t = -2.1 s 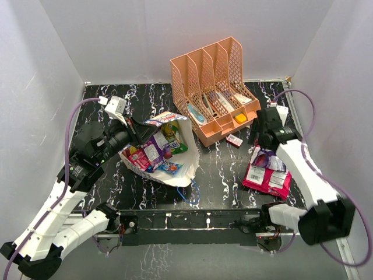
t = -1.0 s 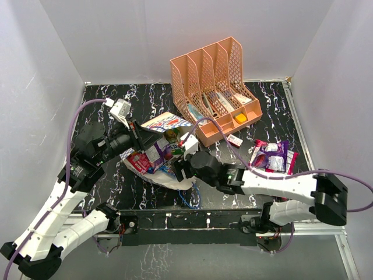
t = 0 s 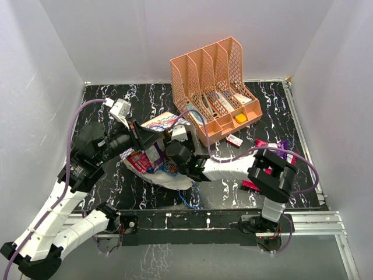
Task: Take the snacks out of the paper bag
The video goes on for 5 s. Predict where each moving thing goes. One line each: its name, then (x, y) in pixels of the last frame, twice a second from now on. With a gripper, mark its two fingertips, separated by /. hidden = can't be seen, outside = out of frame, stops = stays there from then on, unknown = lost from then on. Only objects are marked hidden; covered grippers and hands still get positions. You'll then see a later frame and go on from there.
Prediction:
green and yellow candy packet: hidden (169, 135) (169, 136) (170, 137) (184, 131) (226, 105) (260, 101) (288, 140) (279, 159) (274, 162) (273, 163)
purple snack packet: (157, 153) (156, 153) (155, 153) (152, 155) (156, 155) (162, 155) (164, 156) stops
small red snack packet: (140, 162) (141, 161) (140, 160) (138, 160) (139, 158) (144, 158) (145, 158) stops
robot's left gripper: (162, 133)/(162, 133) (161, 133)/(161, 133) (160, 133)/(161, 133) (157, 130)/(158, 130) (155, 128)/(156, 128) (156, 127)/(157, 127) (156, 127)/(156, 127) (154, 129)/(154, 129) (151, 131)/(151, 131) stops
robot's right gripper: (172, 143)/(184, 140) (169, 144)/(178, 142) (171, 142)/(173, 141) (167, 140)/(169, 139) (182, 145)/(185, 144) (209, 130)/(211, 130) (261, 104)/(263, 105) (285, 143)/(286, 145) (276, 164)/(276, 166) (269, 171)/(268, 173) (267, 169)/(266, 179)

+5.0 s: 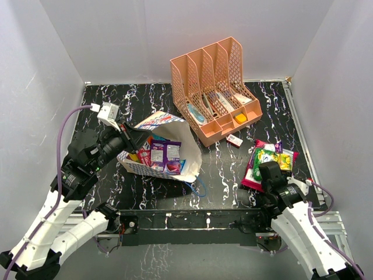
checkered paper bag: (161, 148) (161, 148) (160, 148) (160, 148) (161, 148) (162, 149) (161, 152) (160, 154) stops
purple snack packet: (166, 156) (166, 157) (165, 156) (165, 156) (165, 157) (166, 157) (167, 160) (165, 163) (164, 167) (166, 166) (168, 164)
small red snack packet: (147, 158) (147, 159) (147, 158) (147, 158) (147, 159) (148, 160) (149, 163) (148, 165) stops
orange candy packet: (143, 151) (143, 151) (142, 151) (142, 151) (143, 152) (143, 153) (143, 157) stops
teal snack packet: (159, 150) (159, 151) (159, 151) (159, 151) (159, 151) (159, 152) (159, 155) (158, 157) (158, 158) (157, 159) hidden
robot's left gripper: (151, 131)/(152, 131) (151, 132)/(151, 132) (153, 132)/(154, 133) (153, 133)/(154, 133) (154, 133)/(154, 134) (159, 139)/(159, 139) (160, 142)/(161, 143) (162, 146)/(162, 146) stops
robot's right gripper: (267, 170)/(267, 177) (269, 159)/(270, 178) (260, 162)/(266, 182) (241, 160)/(254, 176) (220, 155)/(235, 158) (174, 168)/(179, 163) (149, 178)/(152, 174) (137, 191)/(141, 183) (151, 175)/(162, 159) (156, 181)/(164, 161) (149, 173)/(158, 156)

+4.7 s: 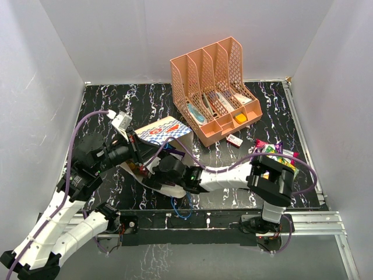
purple snack packet: (167, 165) (168, 163) hidden (170, 161) (190, 162) (228, 162) (230, 174) (227, 181) (225, 182) stops
small red snack packet: (147, 167) (147, 167) (148, 165) (148, 163) (147, 161) (147, 160) (147, 160) (147, 161) (148, 163) (148, 166) (147, 167)
orange candy packet: (142, 159) (142, 159) (142, 159) (144, 156) (145, 153) (146, 150) (146, 150) (146, 151) (145, 154) (145, 156) (144, 158)
robot's left gripper: (161, 147)/(162, 147) (159, 147)/(160, 147) (159, 146)/(160, 146) (157, 143)/(158, 143) (155, 139)/(156, 139) (156, 138)/(157, 139) (157, 138)/(158, 138) (158, 139)/(159, 139) (165, 152)/(166, 153) (168, 150)/(168, 151) (167, 149)/(167, 149)
robot's right gripper: (148, 178)/(157, 158) (153, 165)/(155, 161) (158, 158)/(159, 157) (163, 153)/(165, 152) (189, 148)/(191, 147) (228, 148)/(229, 148) (225, 164)/(226, 164) (213, 167)/(214, 167) (200, 173)/(214, 170) (184, 172)/(195, 161) (159, 183)/(166, 173)

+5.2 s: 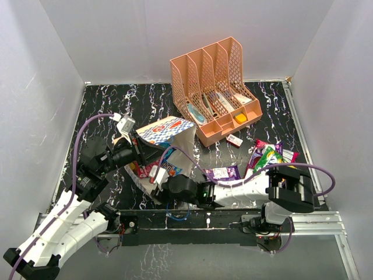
small red snack packet: (147, 168) (146, 169) (145, 169) (141, 169) (139, 168) (141, 168) (141, 167) hidden hidden (157, 155) (178, 151)
robot's right gripper: (152, 194)/(157, 183) (155, 187)/(162, 173) (151, 175)/(159, 159) (140, 174)/(152, 157) (143, 165)/(149, 158) (150, 162)/(151, 161) (149, 170)/(159, 161) (149, 165)/(156, 159) (155, 163)/(157, 161) (163, 161)/(165, 159) (180, 154)/(183, 152)

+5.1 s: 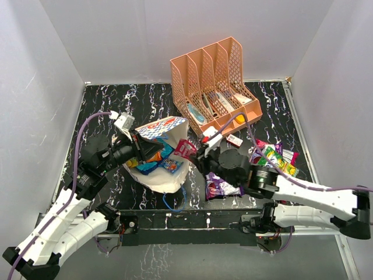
small red snack packet: (186, 150) (221, 157) (222, 167) (220, 167) (218, 175) (219, 178) (220, 180) stops
robot's right gripper: (189, 155)/(192, 153) (224, 169)/(226, 168) (224, 176)/(227, 176) (220, 176)/(223, 176) (218, 182)/(223, 183) (219, 180)/(228, 184) (218, 164)/(236, 167) (172, 170)/(186, 156) (153, 170)/(170, 158) (156, 169)/(172, 156) (145, 162)/(164, 156)

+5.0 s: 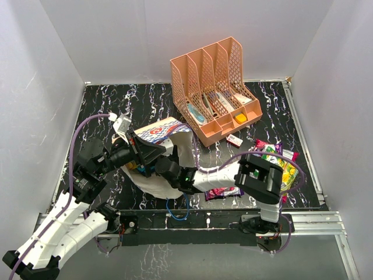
checkered paper bag: (157, 157) (159, 156) (161, 154) (160, 153) (158, 151) (154, 145) (152, 142) stops
orange candy packet: (143, 157) (145, 157) (145, 156) (144, 156) (147, 157) (159, 146) (191, 120) (219, 154) (223, 167) (225, 174) (226, 175)
teal snack packet: (155, 159) (156, 161) (155, 161) (152, 160) (150, 158) (147, 156) (148, 151) stops
robot's left gripper: (166, 148)/(166, 148) (164, 148)/(165, 149) (164, 149)/(164, 149) (160, 148)/(160, 149) (154, 146)/(155, 146) (148, 135)/(148, 135) (138, 127)/(139, 127) (137, 126)/(138, 126) (139, 126)/(140, 126) (140, 126)/(141, 126) (139, 122)/(140, 122)
robot's right gripper: (145, 162)/(164, 156) (143, 152)/(160, 150) (141, 155)/(154, 153) (144, 154)/(146, 153) (144, 152)/(147, 151) (168, 147)/(170, 146) (203, 122)/(206, 121) (232, 159)/(235, 159) (235, 172)/(237, 173) (233, 178)/(235, 179) (234, 179)/(242, 185)

